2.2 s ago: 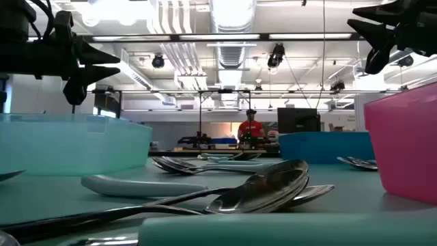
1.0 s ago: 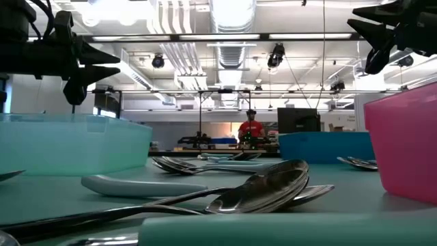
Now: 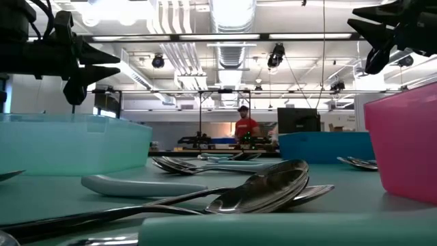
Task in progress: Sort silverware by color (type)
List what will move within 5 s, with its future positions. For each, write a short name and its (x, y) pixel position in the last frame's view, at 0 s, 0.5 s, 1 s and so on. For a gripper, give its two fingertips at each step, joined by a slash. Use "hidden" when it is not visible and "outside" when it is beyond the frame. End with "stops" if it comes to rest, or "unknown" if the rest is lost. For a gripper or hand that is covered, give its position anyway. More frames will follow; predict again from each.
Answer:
robot's right gripper: (344, 25)/(341, 32) (344, 26)/(341, 32) (344, 25)/(341, 32) (344, 25)/(341, 32) (344, 26)/(341, 32) (344, 25)/(341, 33) (344, 25)/(341, 32) (344, 25)/(341, 32) (344, 24)/(341, 31) (338, 44)/(336, 50) (339, 68)/(341, 72)

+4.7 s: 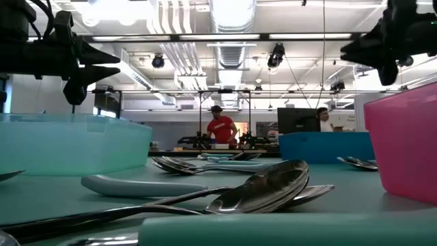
robot's right gripper: (337, 64)/(338, 69) (327, 62)/(329, 66) (296, 77)/(300, 79) (253, 91)/(258, 92) (222, 121)/(227, 121) (209, 131)/(221, 133) (216, 150)/(227, 150) (216, 154)/(225, 155) (217, 166)/(226, 166) (221, 166)/(223, 165) (219, 158)/(221, 158)

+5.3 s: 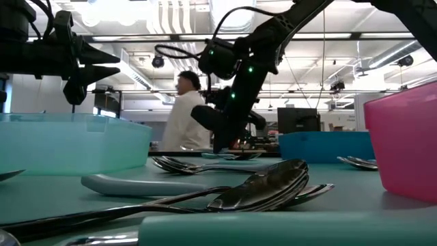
spoon with grey-blue handle: (208, 151) (196, 115) (185, 77) (158, 49) (158, 46) (159, 47) (152, 53) (133, 65) (92, 84) (58, 86) hidden
robot's left gripper: (120, 70)/(120, 62) (120, 64)/(120, 56) (133, 56)/(132, 49) (141, 45)/(139, 39) (158, 37)/(158, 32) (161, 40)/(161, 39) (161, 41)/(161, 41) (149, 59)/(149, 58) (94, 86)/(94, 85) (71, 85)/(71, 84) (46, 109)/(44, 106)
robot's right gripper: (217, 149)/(219, 149) (205, 111)/(207, 112) (184, 77)/(186, 77) (173, 58)/(175, 59) (170, 55)/(171, 55) (169, 51)/(170, 51) (189, 62)/(198, 62) (236, 87)/(244, 87) (242, 103)/(248, 107) (242, 102)/(249, 106) (247, 108)/(253, 113)

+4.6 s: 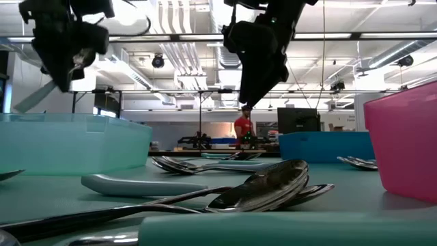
spoon with mint-green handle: (216, 164) (216, 164) (216, 164) (216, 164) (227, 157) (256, 125) (295, 103) (325, 121) hidden hidden hidden
robot's left gripper: (62, 92)/(61, 91) (49, 110)/(47, 105) (62, 104)/(60, 96) (65, 104)/(62, 95) (72, 103)/(69, 94) (82, 101)/(80, 92) (108, 101)/(107, 92) (132, 114)/(129, 106) (158, 108)/(156, 102) (155, 103)/(153, 96) (146, 65)/(143, 53)
robot's right gripper: (244, 103)/(250, 107) (248, 117)/(254, 121) (249, 153)/(254, 154) (249, 167)/(254, 167) (252, 171)/(253, 171) (263, 118)/(264, 118) (312, 102)/(313, 101) (345, 127)/(348, 123) (320, 116)/(326, 113) (252, 122)/(261, 123) (227, 140)/(237, 139)

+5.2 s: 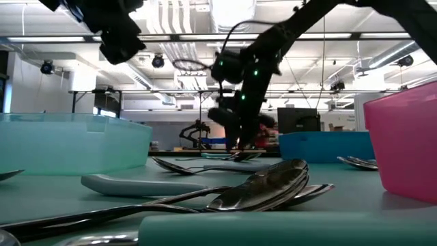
all-metal spoon: (228, 159) (228, 159) (226, 145) (240, 82) hidden hidden hidden hidden hidden hidden hidden
robot's left gripper: (143, 47)/(139, 34) (135, 33)/(131, 20) (133, 38)/(128, 25) (137, 56)/(134, 46) (138, 72)/(136, 64) (126, 88)/(125, 84) (126, 96)/(125, 92) (157, 115)/(153, 108) (191, 137)/(186, 134) (202, 163)/(199, 163) (194, 182)/(193, 183)
robot's right gripper: (229, 152)/(238, 151) (226, 164)/(231, 164) (231, 153)/(231, 153) (245, 84)/(245, 84) (348, 43)/(348, 43) outside outside outside outside outside outside

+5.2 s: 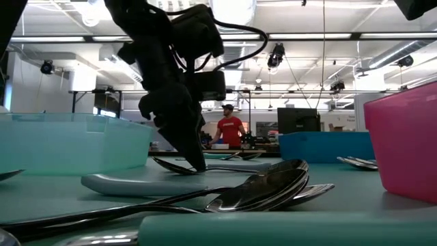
spoon with grey-blue handle: (217, 167) (204, 106) (92, 93) hidden hidden hidden hidden hidden hidden hidden hidden
all-metal spoon: (206, 169) (206, 169) (206, 169) (206, 169) (206, 169) (206, 169) (224, 156) hidden hidden hidden hidden
robot's left gripper: (196, 179)/(196, 179) (191, 104)/(191, 104) (81, 97)/(81, 97) (52, 120)/(48, 114) (77, 83)/(70, 72) (76, 81)/(68, 69) (75, 82)/(68, 71) (88, 89)/(84, 81) (87, 106)/(82, 98) (61, 62)/(47, 42) outside
robot's right gripper: outside outside (398, 90)/(396, 96) (279, 75)/(283, 85) (238, 139)/(238, 138) (230, 179)/(231, 177) (243, 170)/(243, 170) (309, 50)/(309, 50) outside outside outside

